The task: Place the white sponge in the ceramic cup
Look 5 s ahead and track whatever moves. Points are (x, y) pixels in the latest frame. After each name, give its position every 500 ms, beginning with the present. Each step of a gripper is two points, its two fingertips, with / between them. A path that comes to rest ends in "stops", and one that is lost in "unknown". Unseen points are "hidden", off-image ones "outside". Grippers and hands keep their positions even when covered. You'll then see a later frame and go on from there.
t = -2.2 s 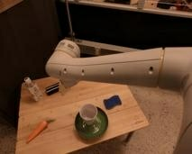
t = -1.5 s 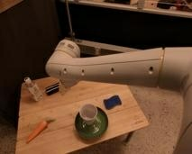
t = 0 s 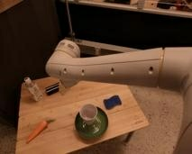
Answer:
robot's right gripper: (64, 91)/(83, 76) (70, 93)/(89, 78) (87, 98)/(106, 85) (87, 98)/(105, 84) (100, 87)/(114, 73) (104, 85)/(117, 71) (114, 85)/(123, 71) (125, 81)/(132, 68) (123, 85)/(127, 69) (116, 97)/(115, 77) (111, 108)/(107, 89)

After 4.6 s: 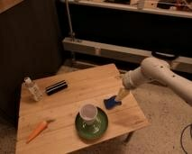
blue sponge: (112, 102) (112, 102) (112, 102) (112, 102) (112, 102) (112, 102) (112, 103) (112, 103) (119, 95) (117, 90) (110, 89)
robot's right gripper: (114, 99)/(113, 79) (111, 109)/(107, 90) (112, 113)/(107, 94) (110, 113)/(105, 95) (111, 114)/(105, 96) (111, 111)/(106, 95) (109, 108)/(106, 101) (108, 106)/(107, 103) (115, 94)/(114, 92) (119, 78)/(119, 77) (112, 77)/(112, 76)

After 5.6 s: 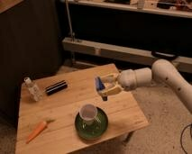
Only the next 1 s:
blue sponge: (101, 88) (94, 96) (87, 104)
robot's right gripper: (98, 87)/(98, 85) (86, 98)/(86, 96) (83, 101)/(83, 100)

